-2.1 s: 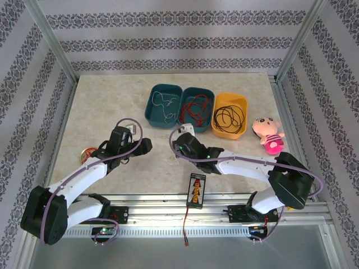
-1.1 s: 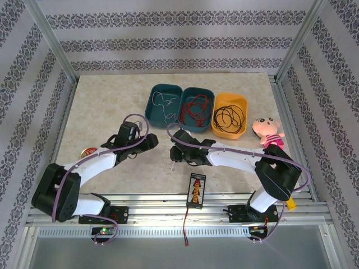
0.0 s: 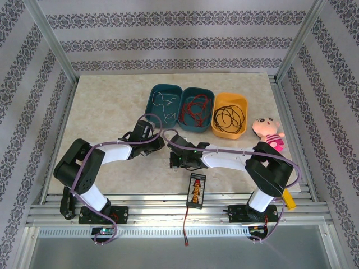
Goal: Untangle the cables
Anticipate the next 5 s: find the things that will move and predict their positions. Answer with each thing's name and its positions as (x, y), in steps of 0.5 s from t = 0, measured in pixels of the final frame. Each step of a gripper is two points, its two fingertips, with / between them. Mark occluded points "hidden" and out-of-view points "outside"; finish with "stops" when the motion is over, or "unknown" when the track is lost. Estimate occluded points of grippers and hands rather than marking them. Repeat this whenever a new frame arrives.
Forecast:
thin white cable: (167, 152) (157, 139) (131, 139) (117, 135) (119, 128) (121, 120) (134, 110) (150, 102) (158, 102) (161, 105) (164, 103)
thin white cable: (172, 163) (177, 158) (182, 158) (186, 159) stops
robot's left gripper: (163, 143)/(163, 143) (148, 131)/(148, 131) (121, 131)/(121, 131) (106, 126)/(106, 126) (94, 126)/(94, 126) (112, 115)/(112, 115) (130, 90)/(130, 90) (149, 79)/(149, 79) (157, 87)/(157, 87) (159, 94)/(159, 94) (158, 95)/(164, 94)
robot's right gripper: (175, 161)/(175, 161) (184, 160)/(184, 160) (187, 157)/(187, 157) (191, 158)/(191, 158) (190, 157)/(190, 157) (189, 156)/(189, 156) stops

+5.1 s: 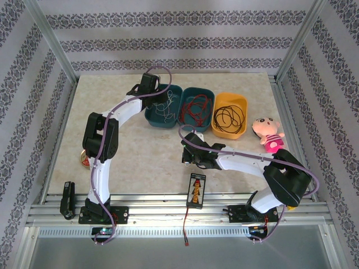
thin white cable: (186, 158) (186, 158) (185, 158) (180, 156) (176, 148) (168, 129) (163, 116) (161, 110) (161, 108) (162, 112) (162, 112)
robot's left gripper: (158, 96)/(164, 96) (148, 90)/(166, 89) (129, 102)/(149, 101) (114, 130)/(135, 127) (108, 142)/(127, 137) (109, 146)/(127, 139) (111, 147)/(128, 141) stops
robot's right gripper: (188, 154)/(188, 154) (188, 154)/(188, 154) (186, 154)/(186, 154) (179, 150)/(179, 150) (173, 138)/(173, 138) (165, 114)/(165, 114) (163, 95)/(163, 95) (162, 89)/(162, 89) (159, 90)/(159, 90) (158, 98)/(162, 98) (161, 106)/(168, 105)

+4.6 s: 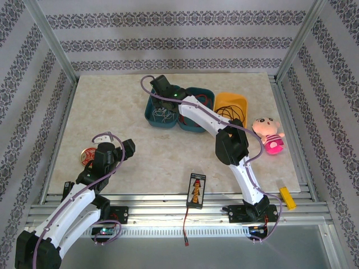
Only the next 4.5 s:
robot's left gripper: (112, 148)/(129, 141) (111, 150)/(129, 143) (104, 145)/(124, 139) (91, 142)/(112, 136) (89, 139)/(110, 133) (95, 135)/(114, 131) (105, 132)/(123, 131) (110, 124)/(127, 126) stops
robot's right gripper: (158, 100)/(162, 99) (163, 108)/(171, 105) (186, 120)/(206, 116) (225, 128)/(247, 130) (239, 132)/(260, 135) (242, 132)/(263, 136) (239, 130)/(260, 132) (235, 128)/(254, 129) (238, 121)/(257, 124) (237, 122)/(257, 124)

